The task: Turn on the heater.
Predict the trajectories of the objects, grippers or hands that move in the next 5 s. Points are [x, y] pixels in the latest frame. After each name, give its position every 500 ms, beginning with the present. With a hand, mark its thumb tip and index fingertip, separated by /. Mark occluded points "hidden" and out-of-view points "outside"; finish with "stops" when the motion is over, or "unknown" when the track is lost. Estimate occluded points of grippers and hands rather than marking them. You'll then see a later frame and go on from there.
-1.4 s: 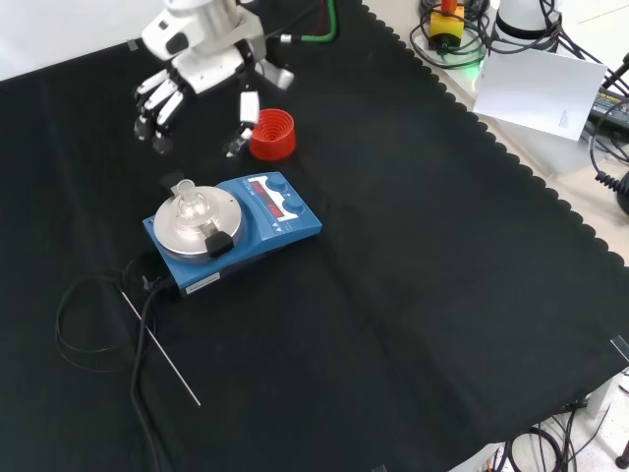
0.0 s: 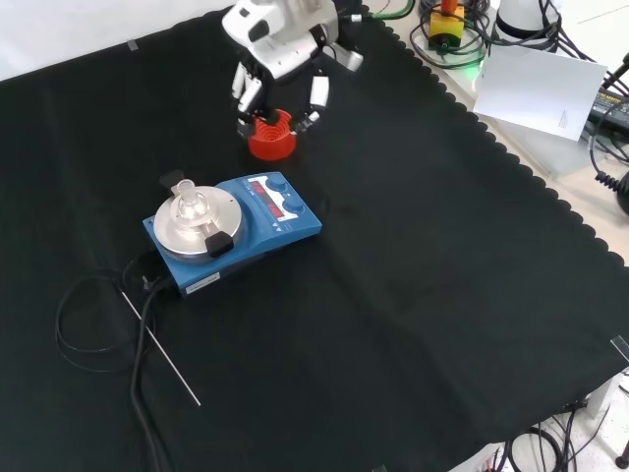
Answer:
white and black five-fingered robot hand: [296, 131]/[247, 133] [302, 135]/[271, 142] [314, 145]/[286, 156] [320, 156]/[292, 170] [323, 167]/[294, 184] [321, 171]/[293, 190] [318, 174]/[289, 193] [316, 177]/[289, 196] stops

